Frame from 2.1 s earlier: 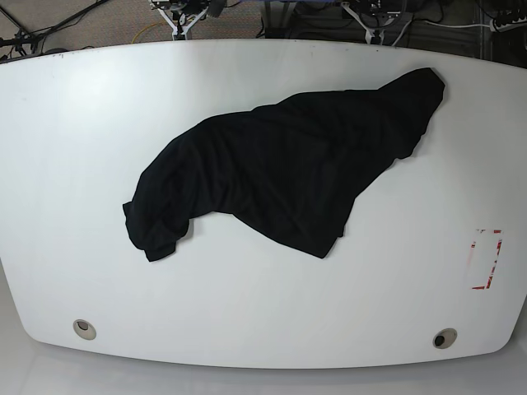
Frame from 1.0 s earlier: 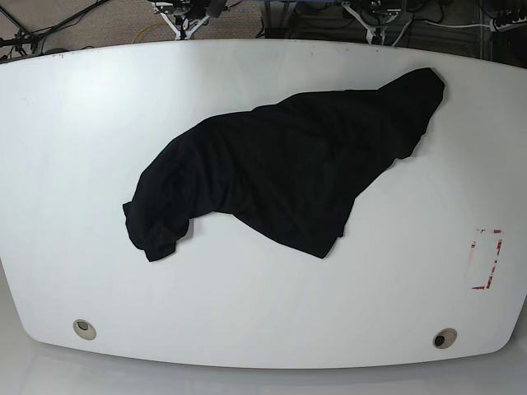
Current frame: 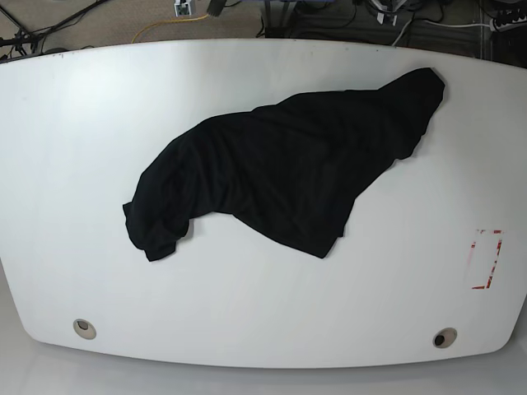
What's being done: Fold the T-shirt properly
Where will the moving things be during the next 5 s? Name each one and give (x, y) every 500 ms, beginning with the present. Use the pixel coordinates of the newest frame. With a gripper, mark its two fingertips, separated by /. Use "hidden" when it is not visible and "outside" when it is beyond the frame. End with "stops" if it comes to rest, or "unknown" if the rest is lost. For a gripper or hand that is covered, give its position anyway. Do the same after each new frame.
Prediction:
robot's left gripper: (385, 11)/(363, 7) (415, 5)/outside (424, 12)/(397, 5) (447, 35)/(418, 30) (446, 47)/(407, 41) (448, 57)/(409, 52) (451, 91)/(411, 86) (451, 97)/(412, 92) (452, 97)/(412, 92) (449, 92)/(410, 87) (468, 96)/(432, 100)
robot's right gripper: outside outside outside (163, 14)/(159, 15) (168, 71)/(164, 72) (196, 101)/(173, 111) (188, 141)/(166, 151) (199, 141)/(176, 150) (206, 137)/(185, 145) (203, 146)/(202, 146) (198, 156)/(197, 156)

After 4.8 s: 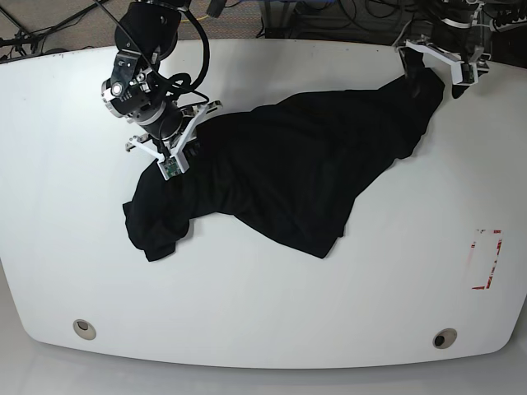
black T-shirt: (285, 162) (285, 162) (285, 161) (289, 159) (290, 163) (291, 184) (279, 232) (306, 305) (352, 341) (306, 292) (286, 236)
robot's left gripper: (459, 97)/(422, 97) (466, 103)/(430, 107) (449, 94)/(415, 97) (443, 94)/(422, 96) (437, 122)/(435, 122) (457, 179)/(455, 179) (511, 251)/(509, 251) outside outside outside/(525, 290) (488, 184)/(486, 184)
robot's right gripper: (198, 155)/(197, 155) (198, 151)/(197, 152) (196, 154)/(195, 154) (196, 151)/(195, 151) (193, 167)/(192, 168) (177, 237)/(176, 237) (138, 327)/(136, 327) outside outside (98, 339)/(97, 339) (112, 224)/(111, 225)

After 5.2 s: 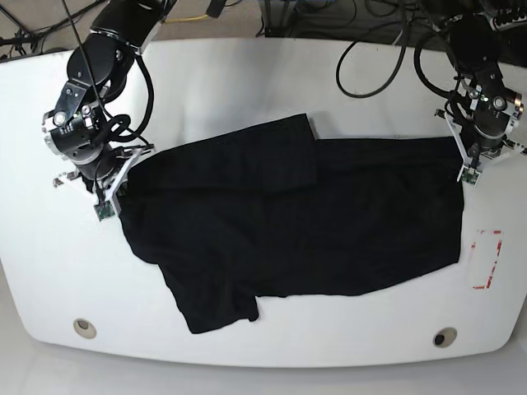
black T-shirt: (286, 218) (291, 189) (292, 184) (292, 179) stops
robot's left gripper: (477, 155)/(475, 155) (481, 116)/(479, 116) (475, 105)/(474, 104) (488, 109)/(460, 95) (505, 123)/(474, 109) outside/(505, 151) outside/(510, 156) outside/(505, 164) outside/(501, 201) (517, 216)/(489, 222) (501, 224)/(475, 232)
robot's right gripper: (121, 194)/(120, 195) (128, 130)/(127, 131) (143, 102)/(142, 102) (143, 88)/(125, 91) (128, 121)/(104, 123) (135, 172)/(113, 173) (135, 217)/(117, 214) (158, 235)/(142, 230) (170, 234)/(162, 232) (167, 233)/(162, 232) (165, 233)/(161, 232)

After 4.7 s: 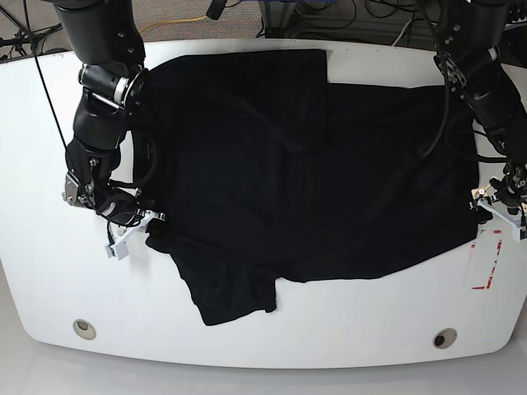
black T-shirt: (293, 175) (293, 175) (293, 175) (293, 175) (293, 176) (292, 177) (294, 205) (299, 273) (304, 340) (318, 317) (303, 255)
robot's left gripper: (511, 219)/(484, 226) (493, 228)/(469, 237) (481, 233)/(457, 242) (476, 236)/(451, 246) (462, 239)/(461, 239) (470, 256)/(469, 256) (488, 280)/(487, 280) outside outside outside (516, 240)/(515, 240)
robot's right gripper: (165, 233)/(161, 232) (166, 233)/(161, 232) (166, 228)/(161, 226) (167, 228)/(162, 227) (164, 235)/(162, 235) (156, 242)/(155, 241) (133, 279)/(132, 279) (105, 366)/(104, 366) outside (89, 357)/(88, 357) (114, 256)/(113, 256)

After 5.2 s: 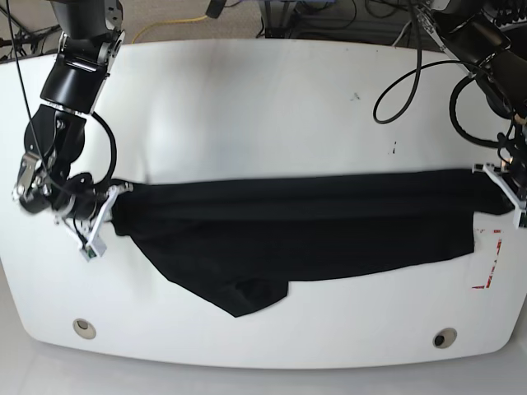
black T-shirt: (296, 230) (295, 198) (289, 176) (288, 169) (288, 169) (288, 169) (288, 169) (288, 169) (288, 169) stops
robot's left gripper: (511, 205)/(510, 205) (500, 154)/(499, 154) (498, 138)/(481, 132) (523, 146)/(487, 134) outside/(513, 167) (506, 148)/(473, 142) (505, 143)/(473, 138) (509, 151)/(476, 147) (508, 151)/(476, 146) (510, 152)/(477, 147) (506, 166)/(470, 156)
robot's right gripper: (122, 217)/(121, 217) (124, 156)/(123, 156) (127, 123)/(126, 123) (139, 107)/(105, 125) (138, 112)/(104, 128) (151, 152)/(117, 168) (192, 177)/(161, 195) (200, 175)/(179, 186) (190, 187)/(190, 187) (193, 212)/(192, 212) (170, 196)/(144, 209)

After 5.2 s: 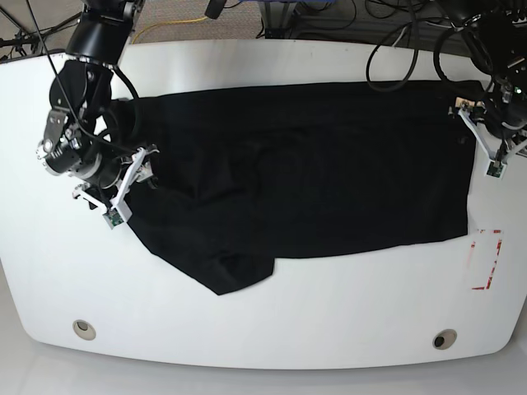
black T-shirt: (290, 173) (290, 173) (290, 173) (290, 173) (289, 173) (288, 173) (288, 173) (288, 173) (285, 175) (278, 179) (278, 181)
robot's left gripper: (496, 156)/(459, 144) (473, 114)/(437, 102) (471, 110)/(436, 100) (476, 120)/(442, 109) (484, 124)/(450, 113) (486, 126)/(452, 115) (491, 155)/(454, 141) (485, 127)/(449, 113) (473, 119)/(439, 107) (476, 136)/(443, 125) (482, 131)/(450, 120)
robot's right gripper: (157, 188)/(129, 201) (149, 135)/(127, 145) (148, 127)/(138, 131) (150, 112)/(141, 115) (121, 104)/(112, 107) (99, 105)/(90, 108) (128, 110)/(118, 113) (160, 120)/(150, 124) (147, 129)/(137, 131) (110, 128)/(101, 130) (112, 118)/(104, 121)

